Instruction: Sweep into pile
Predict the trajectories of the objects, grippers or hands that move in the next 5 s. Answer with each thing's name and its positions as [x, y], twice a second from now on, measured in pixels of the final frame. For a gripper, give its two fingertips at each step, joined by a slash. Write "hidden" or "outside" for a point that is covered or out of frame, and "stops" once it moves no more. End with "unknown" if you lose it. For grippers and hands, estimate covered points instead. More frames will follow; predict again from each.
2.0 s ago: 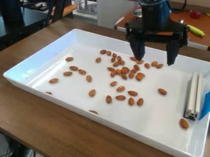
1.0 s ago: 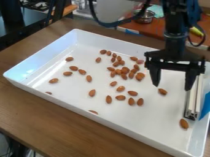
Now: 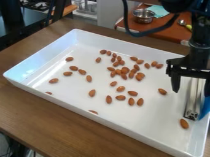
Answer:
silver aluminium bar: [194, 96] [187, 95] [168, 91] [145, 86] [126, 81] [102, 76] [69, 70] [60, 71] [100, 68] [136, 74] [147, 75]
brown almonds: [117, 76] [117, 76] [117, 76] [114, 75] [110, 74] [100, 72] [85, 69] [77, 69] stops
black robot gripper: [176, 92]/[207, 97] [176, 94]/[196, 97] [161, 90]/[176, 93] [139, 84]/[152, 87] [119, 79]/[131, 82] [96, 74]/[107, 77] [64, 67]/[74, 70] [54, 68]/[64, 72] [94, 66]/[106, 69] [131, 72]/[143, 76] [142, 74]/[154, 78]

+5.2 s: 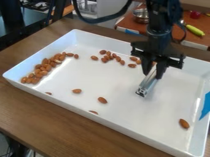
silver aluminium bar: [152, 76] [158, 74] [155, 75] [134, 69] [119, 65] [118, 60] [128, 63] [130, 70] [118, 67] [106, 63] [94, 62]
brown almonds: [77, 69] [77, 69] [77, 69] [76, 69] [74, 68] [73, 68] [73, 68] [72, 68] [71, 68] [69, 68] [65, 67]
black robot gripper: [146, 75]/[158, 79] [152, 73]/[165, 77] [149, 74]/[161, 77] [127, 67]/[139, 69] [113, 63]/[124, 64] [110, 57]/[122, 58] [121, 61]/[132, 62] [123, 67]/[134, 69] [111, 64]/[122, 66] [99, 61]/[109, 62] [87, 59]/[98, 60]

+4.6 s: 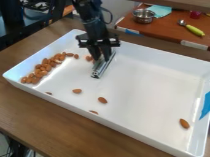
silver aluminium bar: [103, 63] [92, 61] [80, 60] [84, 54] [112, 58] [156, 88] [180, 109] [171, 97] [161, 85] [154, 82] [147, 98]
brown almonds: [69, 68] [64, 67] [60, 66] [59, 66] stops
black robot gripper: [97, 60]/[107, 61] [85, 59]/[96, 60] [74, 57]/[84, 59] [77, 52]/[89, 53] [103, 57]/[115, 56] [147, 88]/[161, 87] [173, 108]/[189, 109] [164, 96]/[179, 98] [154, 83]/[170, 86] [147, 79]/[162, 82] [140, 96]/[154, 99]

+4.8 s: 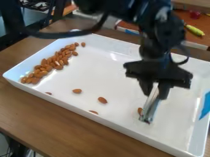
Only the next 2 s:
silver aluminium bar: [154, 98] [135, 99] [116, 100] [98, 97] [89, 94]
brown almonds: [58, 66] [57, 66] [57, 66] [54, 67] [52, 68]
black robot gripper: [148, 96]/[163, 99] [128, 96]/[142, 99] [108, 95]/[121, 100] [91, 93]/[103, 98] [81, 90]/[92, 96]

